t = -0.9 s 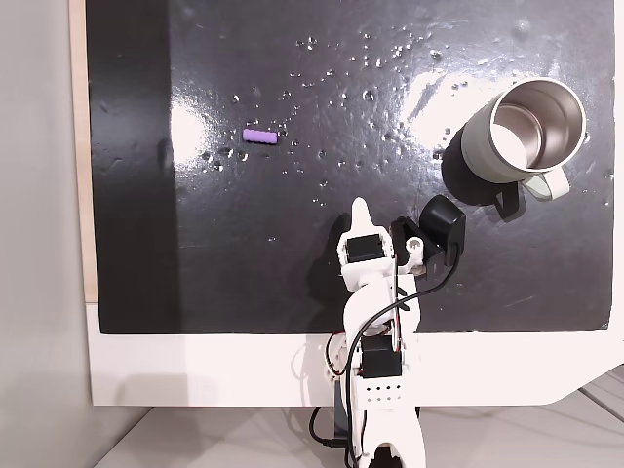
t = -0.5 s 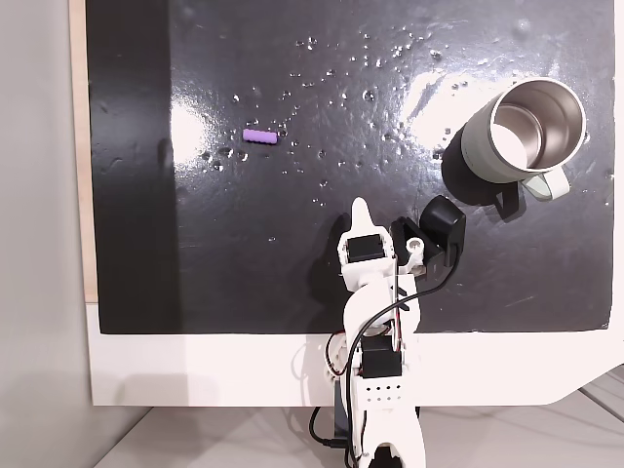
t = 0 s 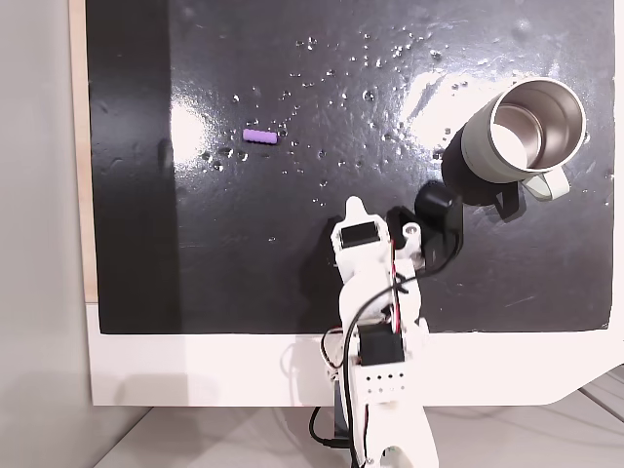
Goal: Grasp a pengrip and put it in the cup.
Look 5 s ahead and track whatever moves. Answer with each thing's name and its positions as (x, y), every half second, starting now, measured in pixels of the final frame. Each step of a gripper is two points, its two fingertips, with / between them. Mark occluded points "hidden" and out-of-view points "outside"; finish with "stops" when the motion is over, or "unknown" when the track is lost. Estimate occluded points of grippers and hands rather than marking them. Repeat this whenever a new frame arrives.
gripper: (361, 198)/(361, 198) (332, 163)/(332, 163) (298, 156)/(298, 156) (263, 152)/(263, 152) (250, 164)/(250, 164) (260, 151)/(260, 151) (263, 153)/(271, 125) (263, 152)/(273, 118) (262, 150)/(272, 118) (263, 149)/(266, 141) (287, 129)/(288, 128)

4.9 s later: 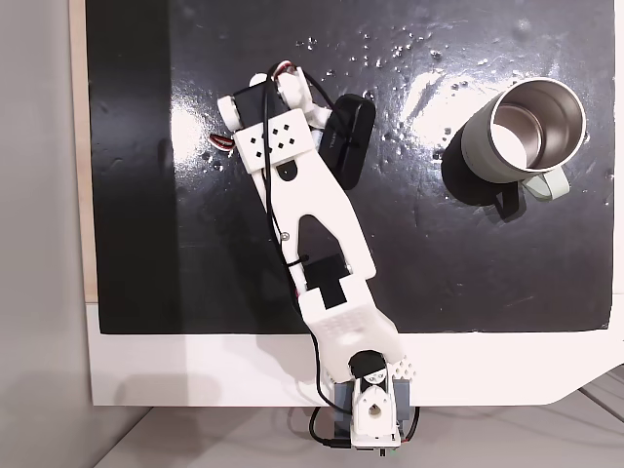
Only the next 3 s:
purple pen grip: hidden hidden (451, 180) (511, 174) (536, 152) (544, 131) (519, 135)
gripper: (279, 133)/(280, 132) (348, 134)/(349, 132) (454, 184)/(455, 182) (522, 176)/(523, 174) (548, 148)/(549, 146) (558, 129)/(561, 123) (557, 129)/(583, 74)

